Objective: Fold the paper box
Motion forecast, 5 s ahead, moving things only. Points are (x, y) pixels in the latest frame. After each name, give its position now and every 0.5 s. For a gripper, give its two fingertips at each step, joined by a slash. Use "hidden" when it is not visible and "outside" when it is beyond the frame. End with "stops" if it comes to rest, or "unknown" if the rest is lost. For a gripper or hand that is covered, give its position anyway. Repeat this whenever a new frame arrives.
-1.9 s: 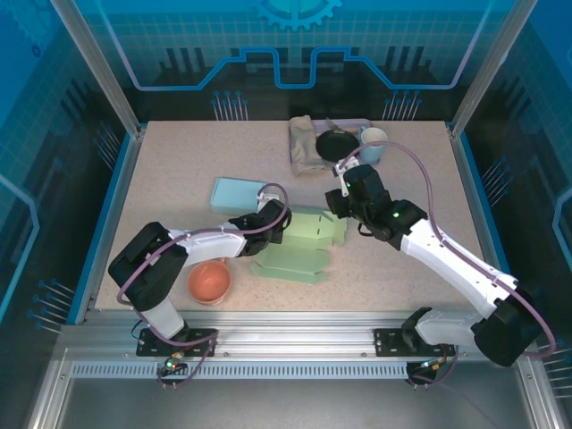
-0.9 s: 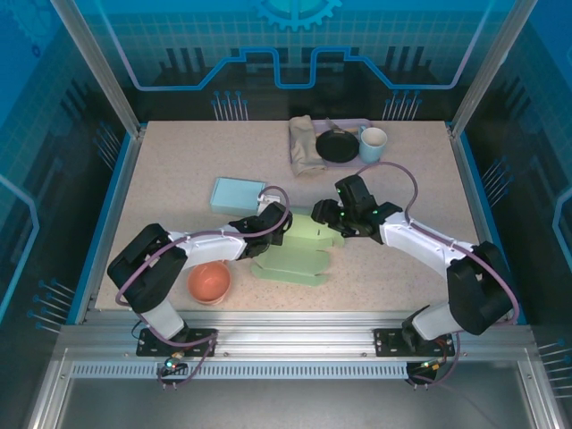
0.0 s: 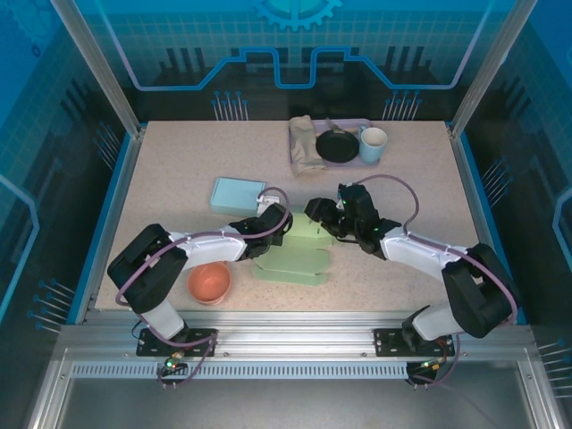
robot's right gripper: (306, 208)/(317, 217) (320, 220)/(334, 225) (321, 239)/(337, 241) (313, 240)/(327, 241) (299, 243)/(313, 243) (302, 232)/(317, 228) (356, 221)/(373, 218) (342, 226)/(357, 221) (326, 233)/(339, 226) (311, 243)/(323, 235) (304, 238)/(316, 231)

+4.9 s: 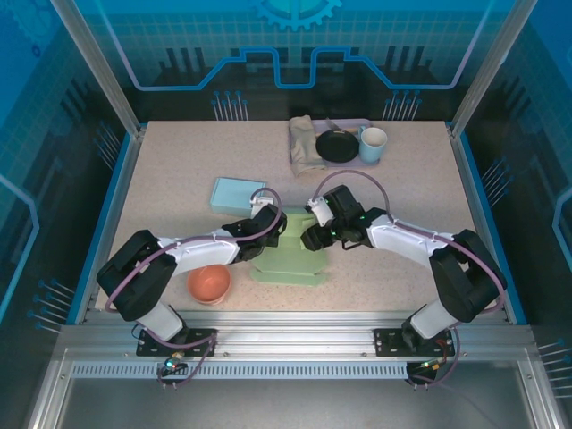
green paper box: (290, 245) (294, 242) (300, 237) (298, 236) (290, 240) (288, 242) (292, 244) (298, 249) (301, 259) (305, 254) (297, 260)
robot's left gripper: (264, 226)/(266, 226) (266, 226)/(268, 226) (265, 223)/(267, 223) (269, 221)/(271, 221) (254, 226)/(255, 226) (261, 226)/(262, 226) (267, 223)/(269, 223) (276, 222)/(278, 222) (287, 229)/(289, 230) (307, 218)/(309, 221) (303, 236)/(303, 239)
robot's right gripper: (304, 239)/(316, 231) (309, 231)/(321, 225) (320, 219)/(330, 215) (326, 214)/(338, 211) (296, 230)/(309, 223) (319, 207)/(334, 203) (320, 214)/(335, 210) (323, 221)/(338, 218) (331, 222)/(346, 219) (363, 203)/(380, 201) (378, 221)/(396, 221)

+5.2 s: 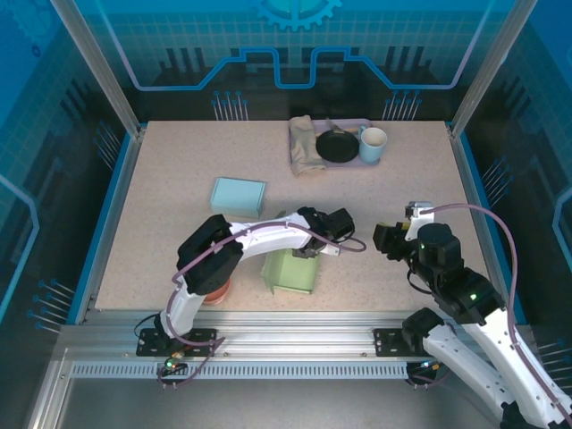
green paper box: (293, 263) (299, 261) (299, 260) (299, 260) (299, 260) (289, 261) (285, 262) (285, 261) (291, 257) (311, 247) (308, 245)
robot's left gripper: (302, 236)/(300, 243) (306, 223)/(305, 234) (314, 210)/(315, 221) (311, 190)/(318, 203) (268, 207)/(284, 218) (272, 223)/(287, 232) (275, 222)/(290, 230) (280, 230)/(287, 233) (297, 224)/(297, 225) (316, 220)/(316, 220) (314, 214)/(314, 214)
robot's right gripper: (379, 225)/(397, 225) (381, 229)/(399, 229) (378, 236)/(397, 234) (381, 237)/(402, 233) (366, 239)/(386, 236) (360, 238)/(379, 236) (359, 242)/(379, 240) (359, 242)/(378, 241) (358, 240)/(377, 237) (349, 223)/(367, 220) (347, 215)/(364, 211)

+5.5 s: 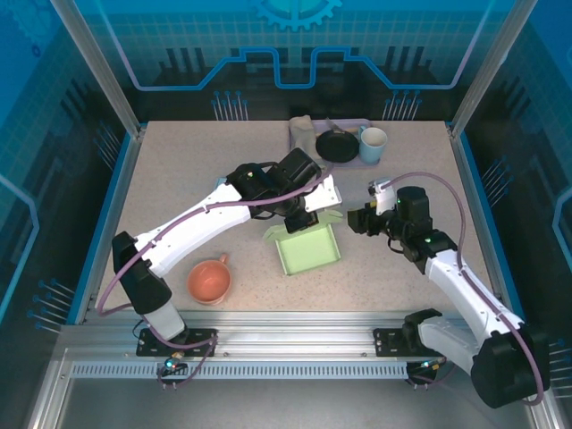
green paper box: (307, 243) (302, 243) (299, 250) (300, 248) (301, 246) (302, 243) (301, 240) (301, 237) (298, 236) (296, 246) (294, 247)
robot's left gripper: (313, 217)/(313, 217) (309, 217)/(309, 217) (307, 224)/(307, 224) (306, 230)/(306, 230) (271, 185)/(284, 198) (241, 188)/(264, 178) (261, 208)/(281, 196) (268, 212)/(285, 202) (274, 214)/(287, 206) (273, 230)/(283, 225) (268, 238)/(279, 232)
robot's right gripper: (349, 212)/(366, 206) (332, 225)/(343, 213) (322, 236)/(328, 221) (318, 242)/(319, 236) (321, 236)/(321, 235) (321, 230)/(321, 230) (320, 227)/(320, 227) (320, 223)/(320, 223) (316, 228)/(317, 226) (316, 243)/(319, 234) (320, 252)/(327, 236)

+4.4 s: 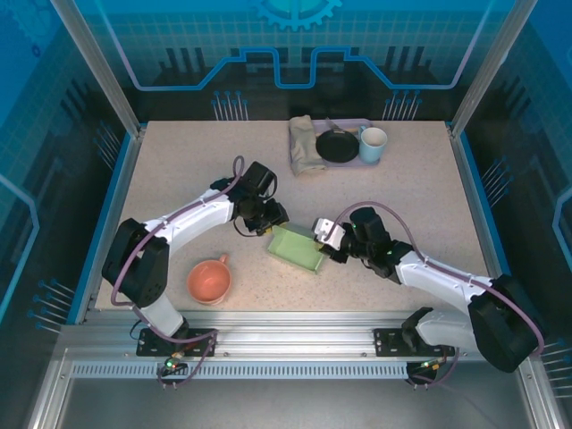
robot's left gripper: (273, 229)/(284, 223) (269, 237)/(280, 232) (262, 243)/(276, 237) (255, 245)/(274, 237) (252, 249)/(271, 241) (250, 239)/(272, 232) (267, 249)/(290, 242) (267, 253)/(290, 246) (272, 257)/(291, 251) (271, 258)/(295, 248) (271, 260)/(295, 243)
robot's right gripper: (316, 242)/(319, 234) (320, 252)/(325, 236) (322, 246)/(337, 228) (306, 245)/(328, 242) (312, 248)/(335, 247) (323, 236)/(346, 238) (322, 234)/(344, 236) stops

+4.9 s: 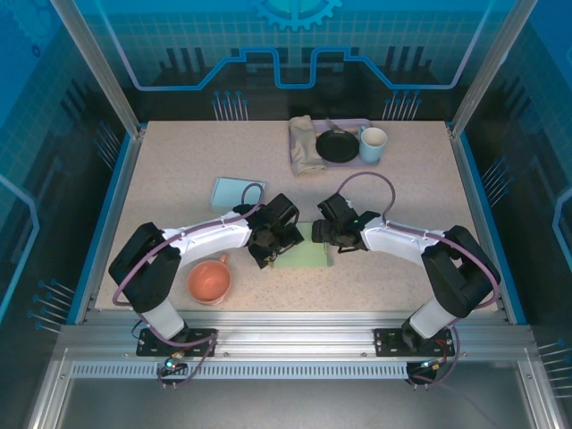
robot's right gripper: (319, 233)/(342, 235) (319, 233)/(341, 235) (320, 233)/(342, 235) (323, 243)/(346, 244) (321, 255)/(338, 257) (318, 256)/(329, 258) (318, 259)/(328, 260) (318, 259)/(328, 260) (317, 258)/(326, 258) (317, 255)/(326, 253) (318, 245)/(329, 242)

